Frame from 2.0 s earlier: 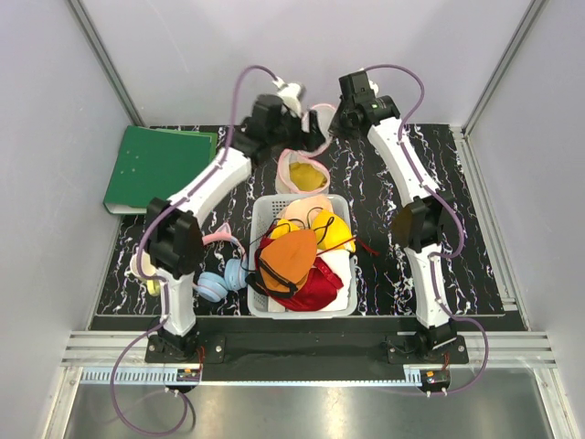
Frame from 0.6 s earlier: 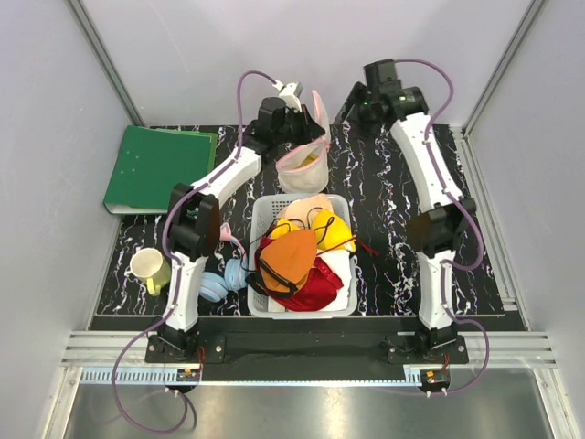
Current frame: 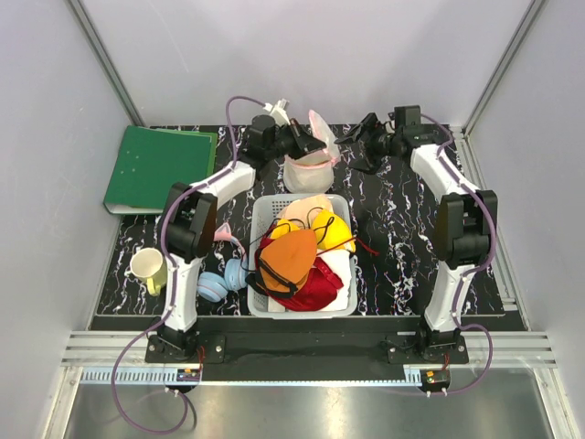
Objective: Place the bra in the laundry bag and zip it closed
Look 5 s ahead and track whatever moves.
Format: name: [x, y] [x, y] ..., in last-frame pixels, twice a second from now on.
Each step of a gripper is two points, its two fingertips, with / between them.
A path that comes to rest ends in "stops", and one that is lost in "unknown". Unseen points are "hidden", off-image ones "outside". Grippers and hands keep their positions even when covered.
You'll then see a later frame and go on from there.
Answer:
robot's left gripper: [324, 144]/[324, 144] [316, 145]/[316, 145] [314, 147]/[314, 147] [288, 150]/[301, 142] [309, 154]/[316, 156] [309, 166]/[318, 167] [313, 166]/[321, 166] [314, 163]/[317, 163] [306, 168]/[306, 168] [292, 166]/[292, 166] [308, 163]/[308, 163]
robot's right gripper: [337, 143]/[349, 165] [335, 149]/[340, 171] [327, 158]/[329, 171] [326, 155]/[326, 155] [317, 158]/[317, 158] [317, 160]/[317, 160] [316, 158]/[316, 158] [316, 158]/[316, 158] [321, 160]/[321, 160] [329, 149]/[330, 150] [327, 141]/[335, 150]

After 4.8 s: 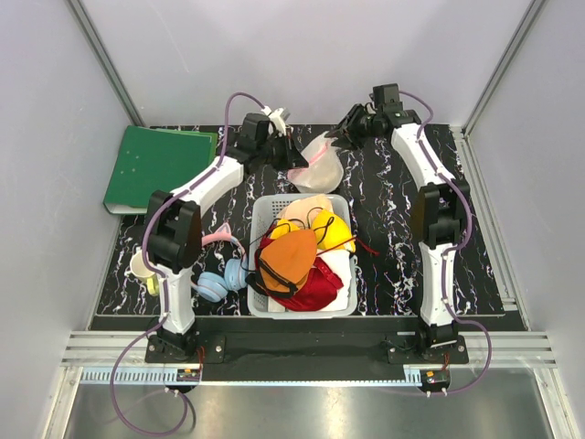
robot's left gripper: [307, 164]/[307, 164] [308, 164]/[308, 164] [301, 168]/[301, 168] [288, 175]/[292, 174] [288, 174]/[298, 171] [302, 163]/[310, 158] [305, 161]/[313, 156] [305, 162]/[313, 158] [307, 161]/[312, 158] [309, 158]/[311, 157] [299, 166]/[299, 166]
robot's right gripper: [326, 137]/[332, 145] [331, 150]/[345, 167] [319, 143]/[333, 159] [315, 157]/[325, 167] [322, 160]/[322, 160] [320, 143]/[320, 143] [316, 151]/[316, 151] [313, 150]/[313, 150] stops

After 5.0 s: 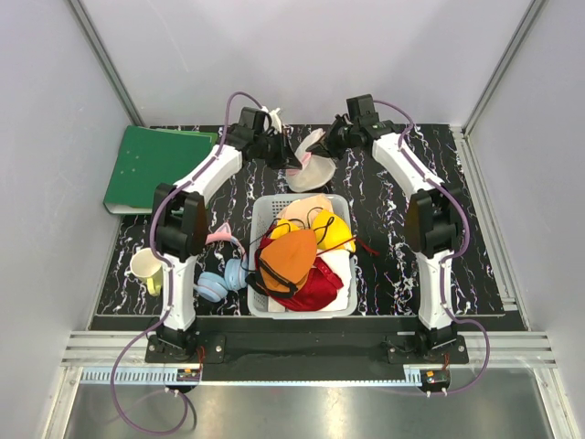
white mesh laundry bag with pink zipper: [311, 165] [319, 162] [315, 171] [331, 177] [330, 177] [331, 179] [329, 175] [325, 164] [329, 154] [330, 162] [328, 163]
robot's left gripper: [300, 166]/[300, 166] [291, 169]/[291, 169] [311, 160]/[311, 160] [324, 165]/[324, 165] [326, 166]/[326, 166] [324, 169]/[324, 169] [324, 169]/[324, 169] [295, 162]/[295, 162] [315, 161]/[317, 161] [304, 164]/[314, 164] [306, 170]/[317, 168]
robot's right gripper: [309, 152]/[309, 152] [316, 135]/[316, 135] [328, 136]/[347, 153] [344, 150]/[362, 173] [337, 144]/[342, 162] [333, 161]/[338, 177] [332, 163]/[332, 165] [328, 151]/[328, 151] [334, 143]/[334, 143] [334, 146]/[334, 146] [332, 140]/[332, 140]

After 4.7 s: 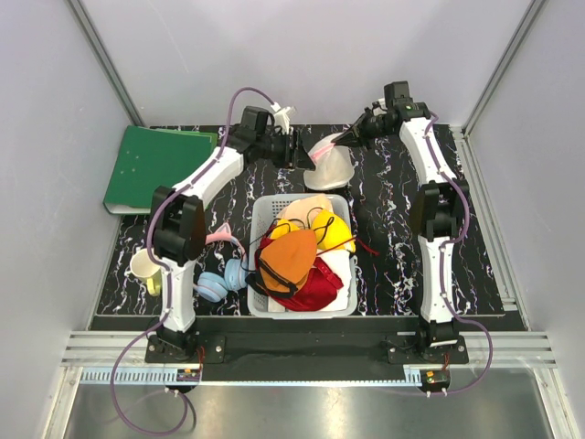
white mesh laundry bag with pink zipper: [329, 163] [328, 162] [326, 162] [326, 163] [326, 169] [331, 174] [332, 178] [332, 178] [329, 170] [326, 167] [329, 174]
robot's left gripper: [305, 167]/[315, 167] [310, 161]/[320, 158] [314, 152]/[321, 149] [315, 154]/[315, 154] [321, 161]/[321, 161] [332, 168]/[332, 168] [333, 175]/[333, 175] [333, 174]/[333, 174] [312, 172]/[312, 172] [315, 167]/[315, 167] [332, 170]/[332, 170]
robot's right gripper: [333, 144]/[333, 144] [332, 141]/[332, 141] [333, 142]/[333, 142] [333, 145]/[333, 145] [336, 136]/[341, 146] [349, 153]/[361, 176] [334, 153]/[339, 168] [339, 164]/[340, 166] [353, 151]/[353, 151] [347, 135]/[359, 151] [330, 154]/[337, 170]

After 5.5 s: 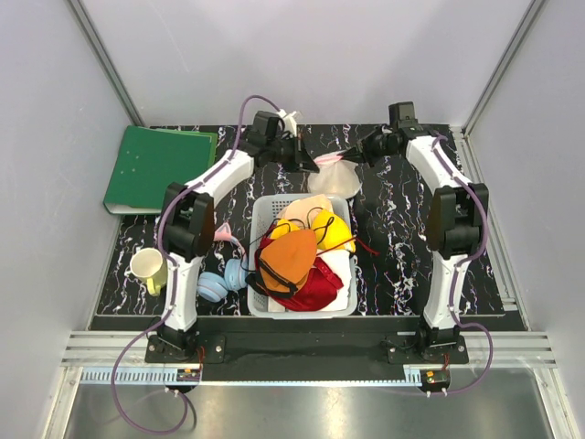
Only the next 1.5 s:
robot's left gripper: [317, 170]/[317, 170] [294, 161]/[299, 160] [250, 176]/[279, 181] [222, 240]/[247, 247]
robot's right gripper: [340, 158]/[340, 158] [345, 150]/[348, 157] [378, 163]/[406, 173] [373, 226]/[398, 240]

